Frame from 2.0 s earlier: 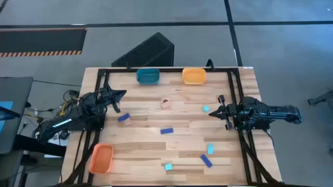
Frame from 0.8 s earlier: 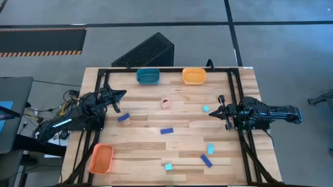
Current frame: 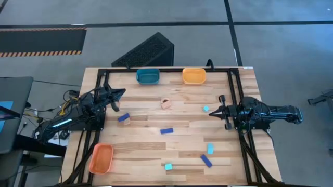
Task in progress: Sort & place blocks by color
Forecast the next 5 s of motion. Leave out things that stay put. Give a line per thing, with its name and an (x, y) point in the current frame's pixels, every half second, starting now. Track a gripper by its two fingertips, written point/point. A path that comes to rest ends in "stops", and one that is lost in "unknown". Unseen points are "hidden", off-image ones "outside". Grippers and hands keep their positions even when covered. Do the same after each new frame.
small turquoise cube: (206, 109) (206, 109) (206, 109) (206, 109) (206, 109) (206, 109) (206, 109) (206, 109) (207, 108) (200, 103) (191, 104)
robot's left gripper: (126, 90)/(126, 90) (125, 87)/(125, 87) (122, 82)/(122, 82) (131, 90)/(132, 92) (132, 96)/(134, 98) (128, 91)/(130, 93) (125, 90)/(128, 92) (130, 94)/(134, 98) (132, 92)/(136, 96) (145, 91)/(149, 96) (174, 97)/(176, 103)
robot's right gripper: (209, 115)/(209, 114) (211, 110)/(211, 109) (213, 90)/(214, 89) (210, 94)/(210, 93) (205, 103)/(207, 100) (204, 102)/(208, 98) (203, 103)/(207, 99) (203, 109)/(207, 105) (205, 110)/(209, 106) (197, 103)/(199, 101) (189, 103)/(189, 100)

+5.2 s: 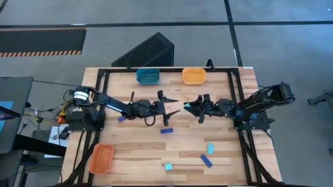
small turquoise cube: (187, 106) (182, 109) (179, 107) (177, 104) (166, 91) (153, 74) hidden hidden (149, 76) stops
robot's left gripper: (179, 101)/(180, 110) (181, 105)/(184, 118) (183, 107)/(185, 114) (181, 105)/(183, 109) (165, 82)/(167, 85) (148, 74)/(152, 77) (146, 72)/(151, 77) (155, 81)/(158, 87) (158, 108)/(159, 116) (159, 111)/(162, 118) (170, 111)/(172, 119)
robot's right gripper: (184, 107)/(184, 104) (179, 109)/(179, 106) (178, 111)/(177, 108) (178, 113)/(178, 109) (190, 104)/(190, 100) (188, 106)/(189, 102) (188, 104)/(189, 101) (185, 109)/(186, 105) (190, 129)/(191, 123) (203, 131)/(206, 127) (208, 130)/(213, 126)

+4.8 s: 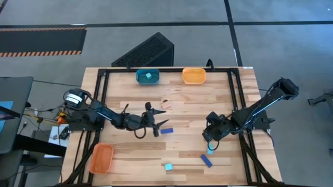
long turquoise block: (210, 149) (210, 149) hidden hidden hidden (179, 107) (163, 79) (153, 75) (153, 76) (152, 78) (152, 79)
robot's left gripper: (166, 112)/(169, 119) (167, 105)/(170, 112) (174, 119)/(174, 126) (173, 116)/(174, 123) (166, 105)/(169, 112) (151, 95)/(155, 101) (136, 86)/(143, 90) (132, 88)/(138, 92) (131, 91)/(137, 95) (132, 96)/(138, 100) (138, 105)/(143, 110)
robot's right gripper: (203, 131)/(207, 128) (211, 141)/(216, 137) (209, 147)/(216, 144) (208, 151)/(215, 148) (203, 143)/(206, 141) (178, 108)/(180, 106) (161, 82)/(163, 79) (154, 78)/(155, 74) (153, 78)/(156, 71) (160, 90)/(161, 82) (174, 118)/(176, 110)

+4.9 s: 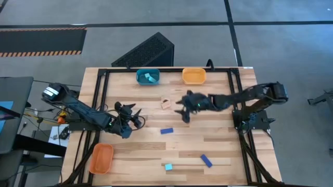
turquoise cube: (169, 167) (169, 167) (169, 167) (169, 167) (169, 167) (169, 167) (169, 167) (169, 167) (169, 167) (169, 167) (167, 159)
robot's left gripper: (136, 104)/(141, 108) (152, 110)/(155, 117) (151, 116)/(154, 124) (154, 123)/(155, 129) (155, 125)/(155, 131) (151, 135)/(150, 142) (146, 138)/(146, 144) (143, 139)/(143, 148) (148, 146)/(149, 155) stops
robot's right gripper: (174, 112)/(176, 104) (176, 125)/(178, 116) (195, 111)/(202, 104) (206, 96)/(213, 90) (198, 115)/(202, 109) (186, 144)/(188, 136) (173, 167)/(174, 156) (170, 170)/(170, 160) (169, 172)/(169, 161) (169, 172)/(169, 162) (167, 167)/(167, 162)

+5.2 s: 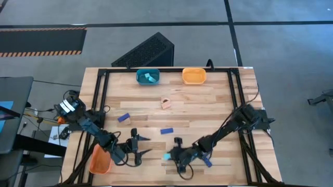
long turquoise block: (152, 79) (152, 79) (152, 79) (152, 79) (152, 79) (152, 79) (152, 79) (152, 79) (149, 79) (145, 81) (145, 81)
turquoise cube: (167, 156) (185, 111) (217, 67) (231, 53) (235, 43) (214, 49) (172, 63) (153, 75) (155, 79) stops
robot's left gripper: (151, 139)/(153, 148) (144, 105)/(147, 112) (140, 80)/(143, 87) (133, 66)/(135, 69) (131, 66)/(136, 66) (135, 64)/(139, 66) (127, 66)/(133, 68) (124, 68)/(130, 70) (121, 71)/(127, 73) (120, 70)/(126, 72) (124, 75)/(129, 78)
robot's right gripper: (167, 159)/(167, 155) (184, 112)/(186, 108) (215, 69)/(219, 67) (231, 52)/(235, 51) (240, 40)/(245, 39) (211, 50)/(214, 48) (165, 64)/(168, 63) (154, 74)/(156, 72) (153, 75)/(157, 72) (155, 75)/(159, 71) (166, 92)/(168, 87)

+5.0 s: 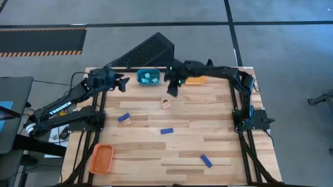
plain wooden block: (166, 105) (166, 105) (166, 105) (167, 105) (169, 105) (175, 105) (188, 108) stops
robot's left gripper: (124, 75)/(129, 78) (129, 80)/(134, 83) (130, 82)/(135, 85) stops
robot's right gripper: (166, 92)/(168, 87) (166, 107)/(165, 101) (165, 109)/(164, 103) (171, 110)/(172, 104) (173, 108)/(175, 104) (175, 99)/(175, 98) (183, 99)/(183, 99) (184, 104)/(185, 103) (186, 108)/(186, 107) (187, 98)/(187, 97) (188, 111)/(189, 105)

